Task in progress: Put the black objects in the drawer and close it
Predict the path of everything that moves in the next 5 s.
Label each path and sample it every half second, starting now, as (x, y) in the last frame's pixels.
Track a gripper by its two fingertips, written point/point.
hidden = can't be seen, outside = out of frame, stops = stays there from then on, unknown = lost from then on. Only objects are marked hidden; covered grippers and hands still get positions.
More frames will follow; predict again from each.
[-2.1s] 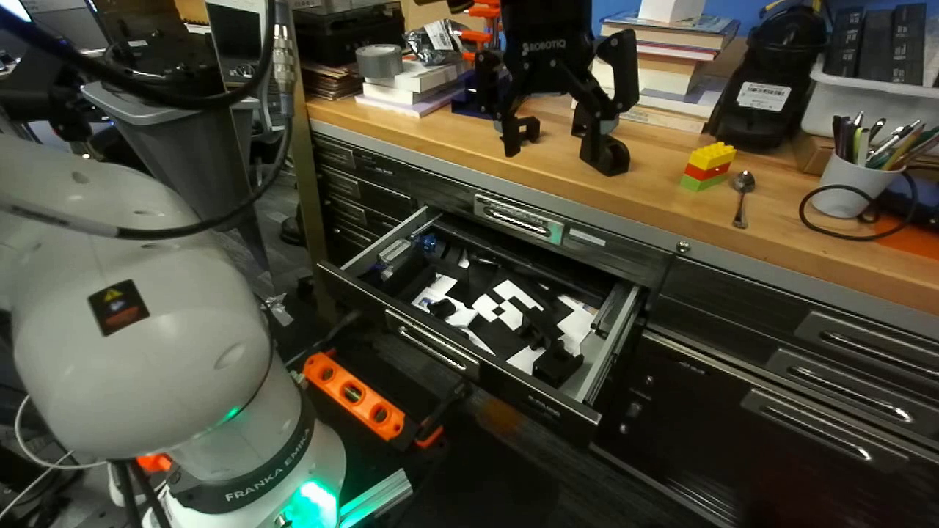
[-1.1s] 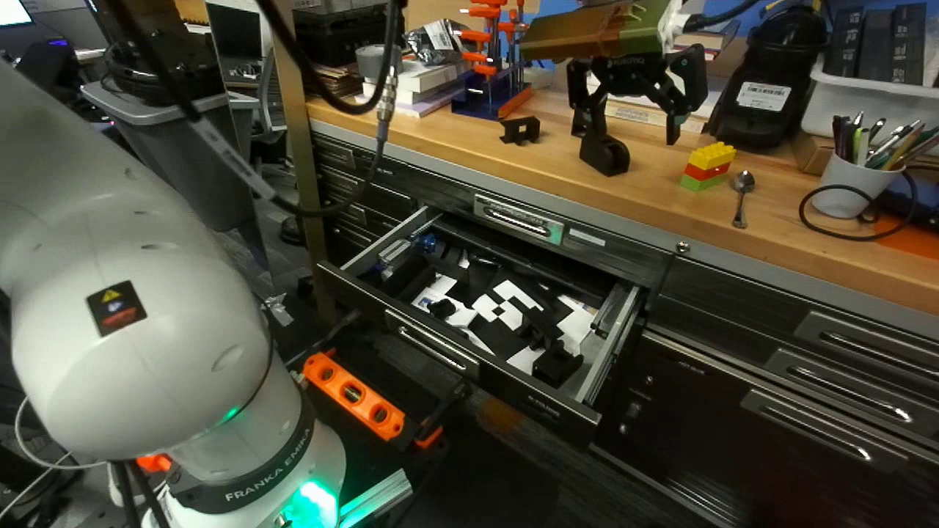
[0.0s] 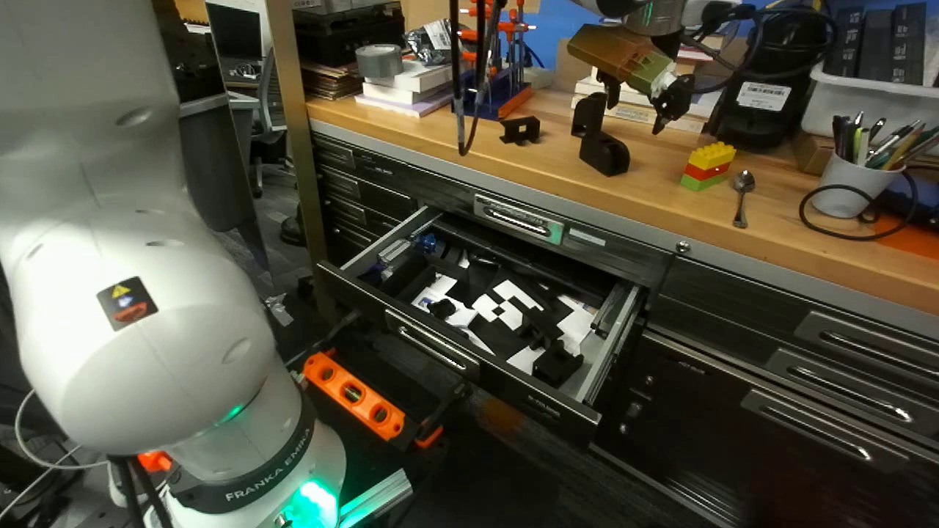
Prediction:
black rounded plastic mount: (605, 153) (605, 153) (605, 153) (605, 153) (606, 153) (605, 152) (603, 152) (601, 151) (600, 151) (601, 151) (591, 126)
gripper: (656, 131)/(613, 109) (634, 135)/(595, 112) (623, 142)/(585, 118) (617, 153)/(581, 128) (620, 157)/(584, 132) (619, 159)/(584, 135) (616, 161)/(580, 137) (609, 163)/(570, 140) (606, 159)/(577, 144) (608, 161)/(579, 147) (599, 137)/(568, 127)

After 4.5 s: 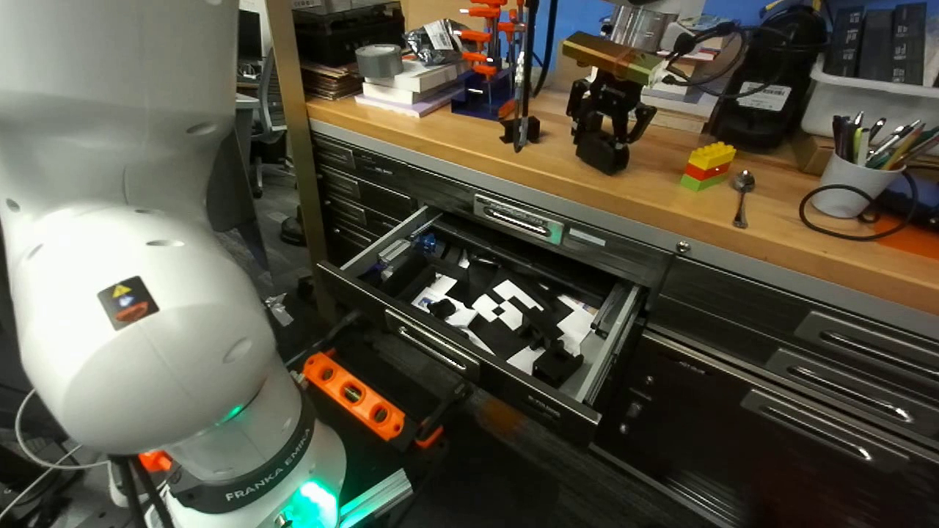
black rounded plastic mount: (602, 151) (589, 129) (553, 173) (528, 234) (509, 258) (487, 273) (480, 283) (485, 291) (491, 298) stops
gripper: (609, 160)/(579, 147) (597, 137)/(566, 127) (559, 183)/(531, 172) (531, 242)/(508, 227) (516, 268)/(495, 249) (493, 267)/(473, 247) (482, 276)/(462, 256) (487, 290)/(466, 270) (498, 301)/(469, 275) (526, 283)/(492, 259) (567, 206)/(525, 187)

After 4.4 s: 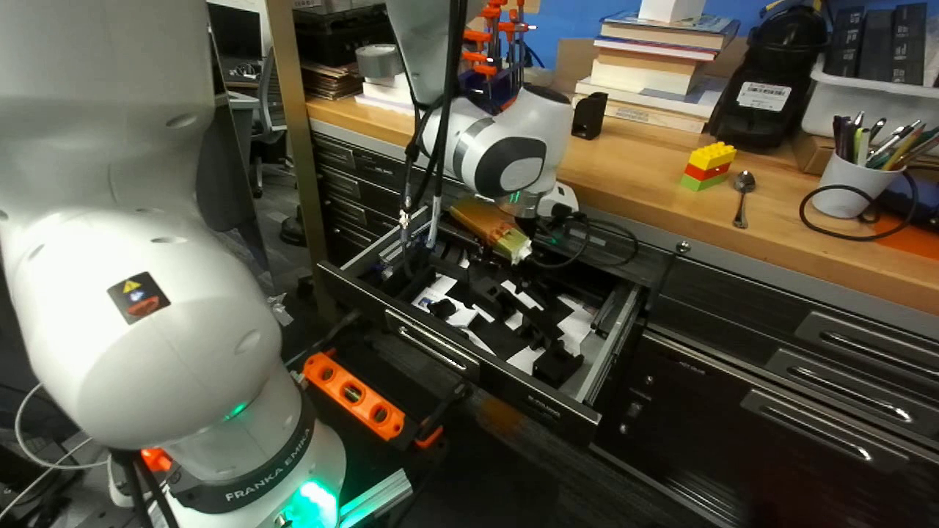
gripper: (517, 292)/(485, 267) (560, 223)/(519, 204) (591, 152)/(546, 137) (593, 139)/(551, 124) (577, 135)/(542, 119) (547, 116)/(518, 102) (531, 115)/(506, 101) (526, 122)/(503, 109) (525, 137)/(503, 121) (525, 144)/(505, 129) (519, 139)/(511, 133)

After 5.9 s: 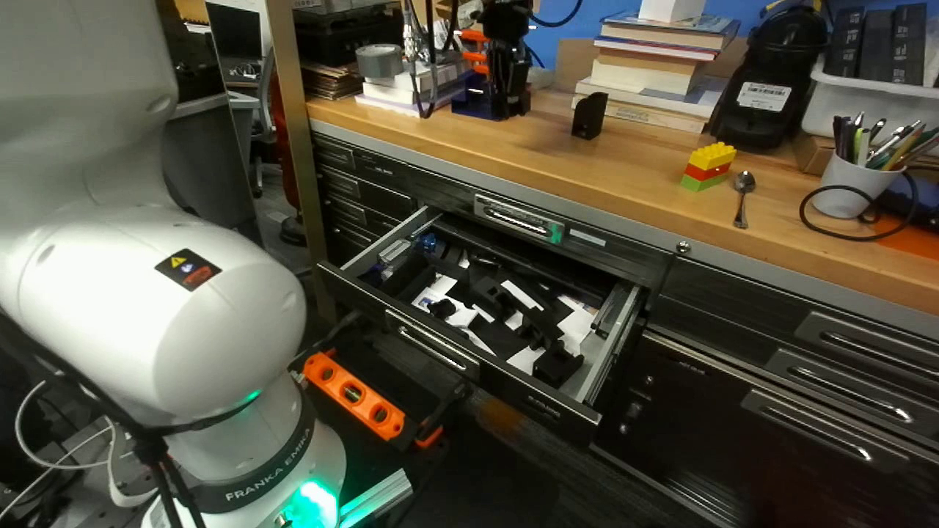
small black bracket with hole: (509, 106) (487, 148) (478, 216) (466, 257) (460, 286) (477, 315) (495, 335) (503, 342) stops
gripper: (512, 116)/(505, 112) (488, 162)/(485, 158) (481, 229)/(479, 220) (473, 272)/(475, 262) (463, 298)/(468, 287) (486, 317)/(492, 305) (503, 348)/(510, 334) (502, 353)/(514, 329) (502, 349)/(518, 311) (519, 327)/(521, 290) (561, 272)/(547, 243)

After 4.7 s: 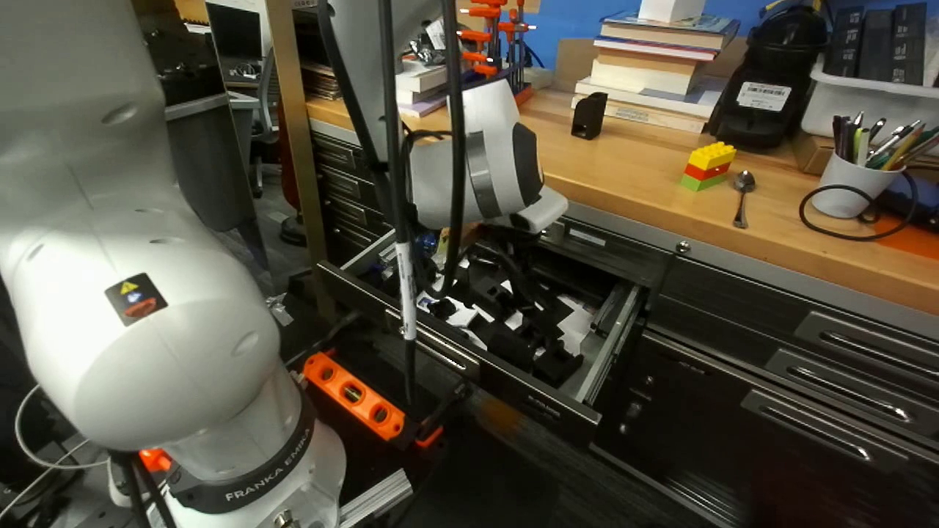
gripper: (530, 313)/(527, 279) (583, 241)/(562, 216) (655, 135)/(611, 125) (656, 118)/(607, 108) (641, 103)/(593, 94) (622, 93)/(577, 83) (610, 110)/(568, 98) (606, 123)/(565, 110) (604, 129)/(564, 115) (600, 130)/(567, 119) (595, 131)/(572, 124)

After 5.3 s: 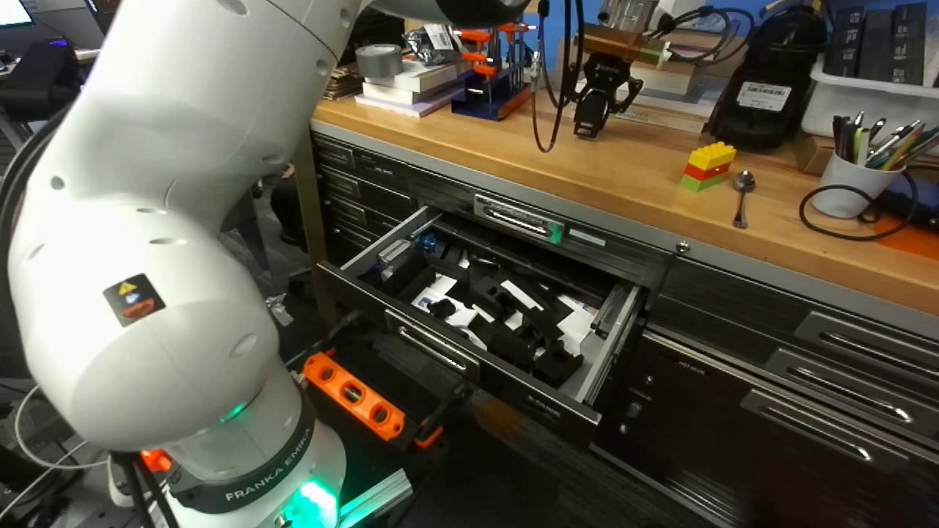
tall black plastic block: (590, 114) (609, 83) (590, 75) (557, 113) (524, 175) (542, 235) (539, 257) (534, 276) (532, 294) (537, 308) (540, 317)
gripper: (602, 129)/(579, 123) (628, 97)/(602, 93) (609, 90)/(583, 88) (566, 119)/(545, 116) (537, 193)/(522, 184) (551, 245)/(538, 228) (547, 260)/(538, 239) (534, 236)/(527, 215) (528, 282)/(522, 259) (518, 300)/(512, 277) (529, 301)/(522, 278)

